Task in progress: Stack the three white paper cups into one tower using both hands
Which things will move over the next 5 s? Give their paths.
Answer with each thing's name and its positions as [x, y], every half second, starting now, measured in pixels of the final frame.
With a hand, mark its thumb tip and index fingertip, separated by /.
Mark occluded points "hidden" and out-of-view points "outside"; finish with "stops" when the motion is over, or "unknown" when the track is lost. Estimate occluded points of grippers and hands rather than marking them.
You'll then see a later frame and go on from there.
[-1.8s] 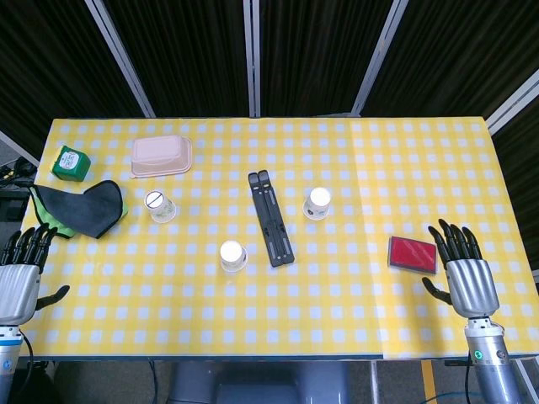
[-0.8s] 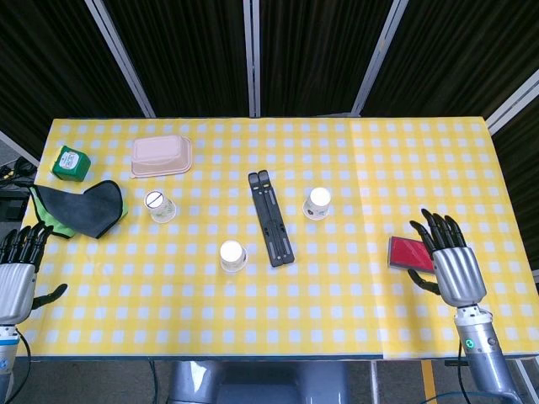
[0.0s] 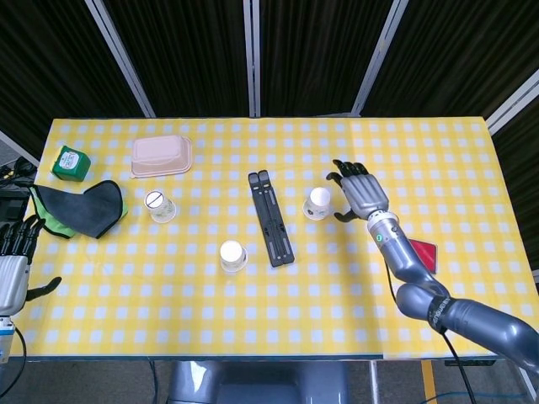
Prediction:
white paper cup: [317, 204] [317, 204] [317, 204] [310, 200] [272, 219] [233, 243] [223, 255] [229, 254] stops
left robot hand: [60, 279]/[44, 221] [63, 279]/[48, 221] [63, 279]/[47, 221] [63, 279]/[47, 221] [64, 279]/[49, 221] [64, 280]/[50, 221] [63, 280]/[48, 222] [66, 280]/[51, 222] [66, 280]/[51, 222] [65, 280]/[51, 222] [68, 282]/[56, 223]
right robot hand: [335, 215]/[328, 178] [327, 213]/[320, 184] [323, 211]/[316, 184] [317, 206]/[308, 183] [283, 226]/[270, 202] [247, 250]/[230, 225] [235, 261]/[217, 238] [239, 260]/[223, 237] [242, 259]/[225, 235] [255, 258]/[236, 225] [311, 249]/[296, 207]

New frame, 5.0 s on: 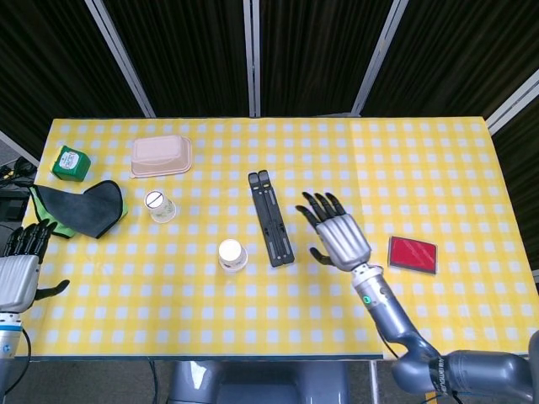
white paper cup with black line: [160, 207] [160, 207] [160, 207] [160, 207] [160, 207] [161, 206] [176, 201] [210, 221] [220, 239] [229, 250] [232, 252]
left robot hand: [68, 282]/[56, 223] [82, 272]/[74, 213] [100, 224]/[108, 182] [132, 210]/[142, 175] [150, 215]/[157, 183] [152, 213]/[157, 187] [165, 208]/[172, 183] [194, 230]/[208, 205] [205, 246]/[221, 223] [209, 257]/[232, 224] [178, 260]/[199, 207]
right robot hand: [311, 249]/[296, 207] [408, 263]/[408, 217] [417, 259]/[421, 213] [423, 256]/[430, 209] [425, 255]/[432, 208] [425, 256]/[432, 208] [424, 256]/[431, 209] [424, 256]/[432, 208] [427, 255]/[435, 207] stops

